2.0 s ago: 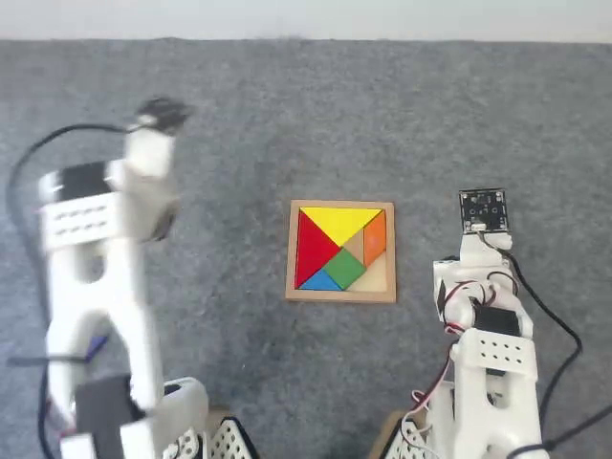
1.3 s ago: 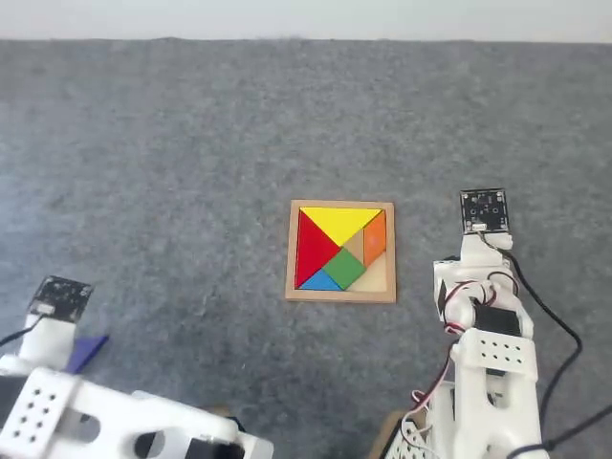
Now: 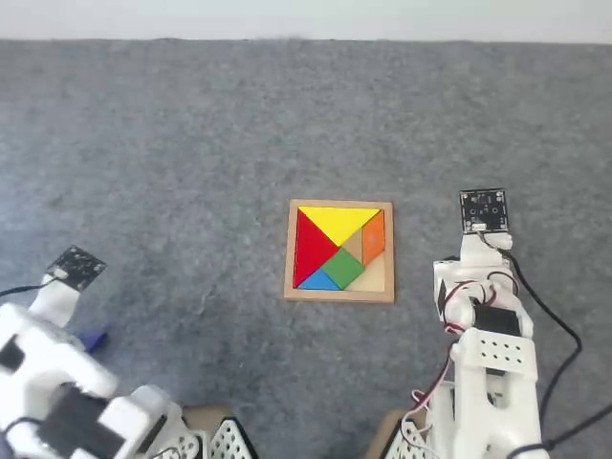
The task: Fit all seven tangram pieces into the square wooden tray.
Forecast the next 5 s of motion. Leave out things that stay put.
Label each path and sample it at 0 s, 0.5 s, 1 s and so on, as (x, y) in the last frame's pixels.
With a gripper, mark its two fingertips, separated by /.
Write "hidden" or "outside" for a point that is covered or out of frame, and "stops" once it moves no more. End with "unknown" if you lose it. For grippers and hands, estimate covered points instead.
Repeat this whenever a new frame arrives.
purple triangle tangram piece: (77, 347) (83, 353) hidden hidden (89, 361) (89, 361) (99, 354) (114, 342) hidden hidden (141, 297)
left gripper: (62, 337)/(86, 358) (70, 341)/(90, 364) (79, 339)/(96, 365) (82, 340)/(97, 365) (70, 348)/(91, 369) (64, 360)/(85, 374) (77, 353)/(96, 365) (114, 318)/(132, 330) (146, 287)/(165, 298) (127, 295)/(149, 306) (126, 291)/(146, 305)

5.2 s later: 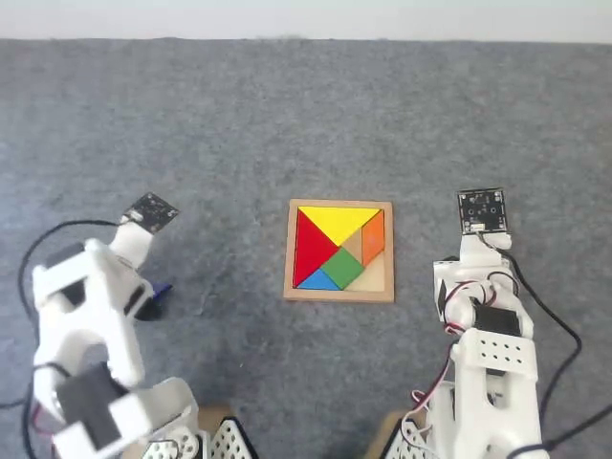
purple triangle tangram piece: (141, 297) (135, 290) (124, 286) (117, 287) (112, 283) (109, 279) (108, 278) (140, 274) (222, 259) (304, 244) (342, 258)
left gripper: (126, 289)/(145, 305) (121, 279)/(139, 297) (108, 262)/(125, 282) (93, 267)/(109, 289) (90, 276)/(104, 298) (93, 272)/(105, 294) (99, 268)/(109, 290) (136, 261)/(145, 282) (217, 245)/(230, 262) (297, 229)/(316, 242) (338, 243)/(356, 256)

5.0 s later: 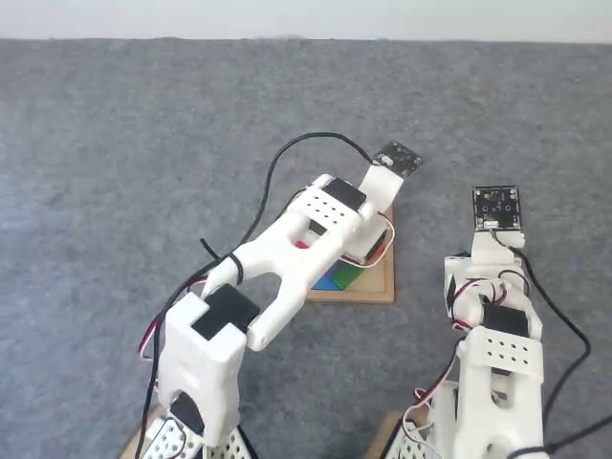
purple triangle tangram piece: (342, 258) (343, 260) (352, 259) (360, 267) (368, 276) stops
left gripper: (338, 243)/(356, 256) (338, 243)/(360, 258) (306, 222)/(331, 236) (314, 231)/(338, 245) (322, 239)/(346, 254) (317, 226)/(341, 238) (308, 207)/(332, 214) (300, 187)/(324, 191) (252, 180)/(277, 181) (228, 177)/(253, 176) (235, 179)/(260, 179)
right gripper: (467, 267)/(486, 267) (467, 267)/(486, 267) (467, 267)/(486, 267) (467, 267)/(486, 267) (467, 267)/(486, 267) (465, 261)/(484, 261) (462, 255)/(481, 254) (460, 248)/(479, 247) (453, 252)/(473, 250) (447, 280)/(466, 277) (443, 319)/(462, 315)

